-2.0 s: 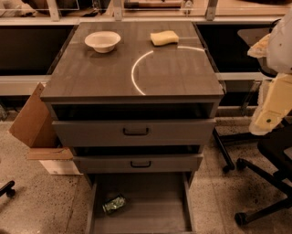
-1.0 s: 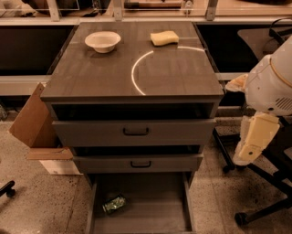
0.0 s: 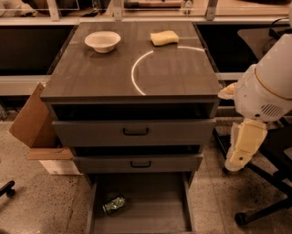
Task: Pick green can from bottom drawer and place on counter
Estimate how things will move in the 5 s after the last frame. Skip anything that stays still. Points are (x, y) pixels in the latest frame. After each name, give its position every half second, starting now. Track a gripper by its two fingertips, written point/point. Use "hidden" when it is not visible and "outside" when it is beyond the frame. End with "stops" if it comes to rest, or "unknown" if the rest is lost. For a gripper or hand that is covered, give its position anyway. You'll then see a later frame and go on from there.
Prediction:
white robot gripper with yellow fingers: (219, 95)/(229, 169) (202, 111)/(217, 180) (191, 122)/(207, 189) (183, 131)/(199, 198) (176, 140)/(191, 206) (170, 147)/(182, 213) (162, 158)/(174, 219) (154, 168)/(165, 225) (145, 180)/(154, 232) (143, 181)/(152, 232) (137, 186)/(148, 232)

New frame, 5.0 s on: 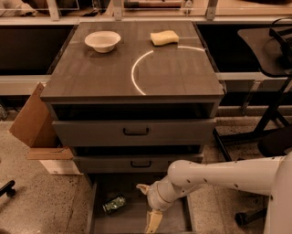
white robot gripper with yellow fingers: (137, 186)/(148, 232) (134, 188)/(145, 232) (132, 191)/(142, 232) (129, 192)/(138, 232) (126, 192)/(135, 232) (122, 192)/(132, 232) (120, 191)/(130, 232) (116, 192)/(127, 232) (111, 193)/(123, 232) (109, 194)/(121, 231) (109, 196)/(119, 230)

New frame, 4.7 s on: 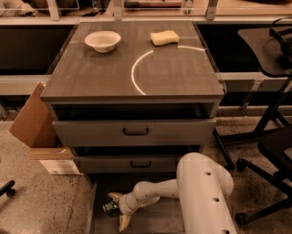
green can: (114, 204) (113, 207) (111, 210) (112, 212) (112, 214) (114, 214) (121, 211) (127, 209) (130, 208) (133, 207) (138, 204)
white robot gripper with yellow fingers: (109, 194)/(120, 231) (109, 197)/(118, 229) (109, 200)/(116, 226) (110, 202)/(116, 225) (111, 204)/(117, 224) (113, 205)/(119, 222) (120, 202)/(126, 220) (125, 200)/(132, 218) (127, 198)/(136, 217) (130, 196)/(140, 216) (133, 192)/(145, 213)

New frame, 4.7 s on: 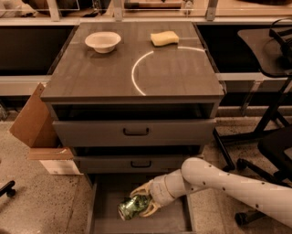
green can: (135, 207) (140, 202) (144, 198) (149, 194) (153, 188) (157, 178) (164, 154) (170, 136) (171, 124) (174, 103) (173, 84)
white robot gripper with yellow fingers: (130, 195)/(141, 216) (135, 190)/(146, 211) (139, 186)/(152, 207) (143, 180)/(157, 203) (147, 175)/(160, 198) (151, 165)/(164, 189) (159, 141)/(170, 166) (165, 122)/(175, 148) (167, 111)/(176, 137) (171, 89)/(177, 117) (172, 70)/(176, 98)

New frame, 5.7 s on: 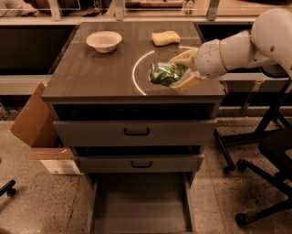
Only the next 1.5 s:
green can: (167, 74) (166, 71) (164, 67) (163, 65)
white robot gripper with yellow fingers: (169, 61)/(171, 87) (169, 59)/(169, 83) (168, 56)/(167, 79) (167, 55)/(165, 77)

